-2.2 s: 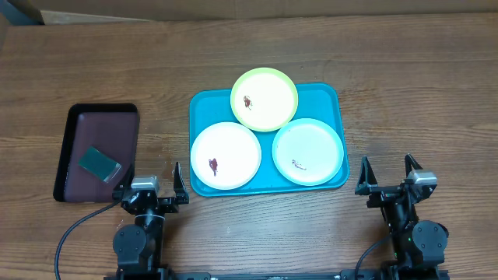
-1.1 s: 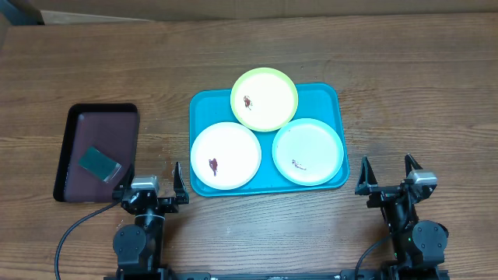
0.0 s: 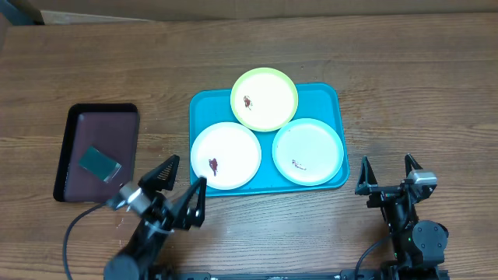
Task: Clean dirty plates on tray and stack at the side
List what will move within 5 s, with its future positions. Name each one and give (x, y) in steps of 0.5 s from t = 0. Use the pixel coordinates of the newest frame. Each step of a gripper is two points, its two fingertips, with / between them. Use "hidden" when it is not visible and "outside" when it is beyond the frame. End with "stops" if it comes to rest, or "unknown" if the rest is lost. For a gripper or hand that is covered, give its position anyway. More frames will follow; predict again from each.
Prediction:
robot's left gripper: (177, 156)/(202, 176) (146, 154)/(187, 167) (130, 129)/(173, 120) (78, 134)/(108, 103) (84, 163)/(110, 133) (76, 171)/(99, 140) (86, 179)/(108, 150) (97, 177)/(109, 161) (91, 178)/(112, 150) (95, 164)/(97, 160) (94, 176)/(104, 164)

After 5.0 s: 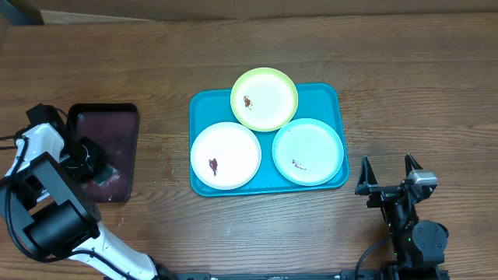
robot's left gripper: (94, 176)/(104, 164) (90, 188)/(113, 160) (107, 174)/(107, 173) (101, 186)/(117, 166) (106, 179)/(113, 170) (101, 168)/(103, 165) (84, 174)/(106, 146) (86, 162)/(94, 153) (93, 169)/(97, 164) (87, 187)/(111, 159) (98, 178)/(107, 167)

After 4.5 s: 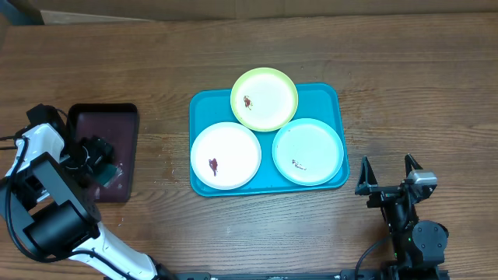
green sponge: (102, 170) (103, 172) (100, 168) (90, 156) (84, 146) (91, 139) (97, 132) (81, 119) (86, 118) (81, 114) (80, 118)
robot's left gripper: (87, 187)/(111, 159) (98, 178)/(107, 167) (93, 177)/(106, 162) (99, 171)/(100, 170) (69, 126)/(69, 126) (77, 106)/(78, 105) (103, 133)/(103, 133) (77, 111)/(77, 110) (100, 125)/(100, 125) (80, 107)/(80, 106) (85, 115)/(84, 115)

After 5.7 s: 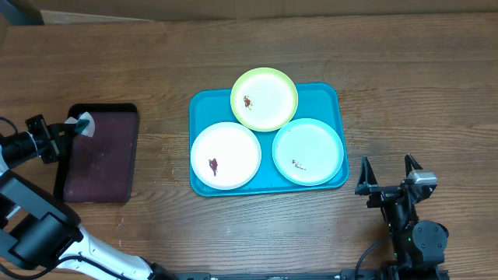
green sponge: (83, 124) (83, 124) (83, 124) (83, 124) (83, 124) (83, 124) (83, 121) (82, 116) (88, 131) (101, 126) (103, 109)
robot's left gripper: (84, 126)/(84, 126) (84, 127)/(84, 127) (84, 127)/(84, 127) (84, 127)/(84, 127) (84, 127)/(84, 127) (84, 127)/(84, 127) (84, 127)/(84, 127) (86, 125)/(86, 125) (88, 128)/(88, 128) (103, 115)/(103, 115) (106, 112)/(106, 112)

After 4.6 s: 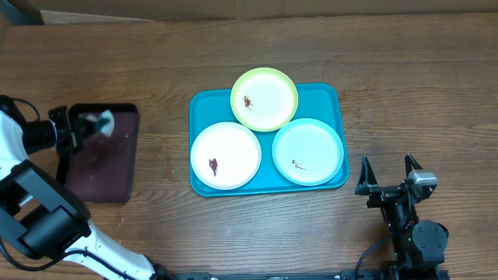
green sponge: (103, 123) (103, 105) (93, 101) (82, 97) (91, 119) (51, 99) (80, 130) (75, 84) (136, 86) (233, 140) (233, 159)
robot's left gripper: (102, 127)/(102, 127) (105, 101)/(105, 101) (107, 121)/(107, 121) (85, 92)/(85, 92) (85, 115)/(85, 115) (37, 91)/(37, 90) (75, 124)/(75, 124) (42, 68)/(42, 68) (167, 76)/(167, 76) (232, 131)/(232, 131) (232, 154)/(232, 154)

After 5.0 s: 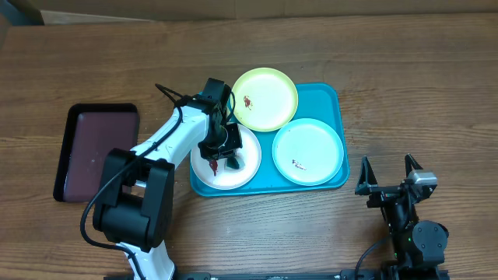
robot's left gripper: (232, 154)/(232, 154) (218, 159)/(250, 151) (220, 115)/(247, 110) (207, 133)/(245, 128) (182, 130)/(220, 123) (182, 133)/(220, 125) (183, 131)/(220, 124) (183, 130)/(221, 122) (184, 130)/(220, 123) (186, 129)/(217, 123) (194, 130)/(214, 126)
robot's right gripper: (365, 158)/(406, 156) (365, 158)/(406, 156) (365, 158)/(406, 156) (365, 156)/(406, 154) (352, 192)/(366, 159) (353, 137)/(389, 126) (291, 84)/(309, 86) (257, 127)/(279, 126) (259, 138)/(270, 136) (253, 141)/(264, 139) (258, 143)/(260, 143)

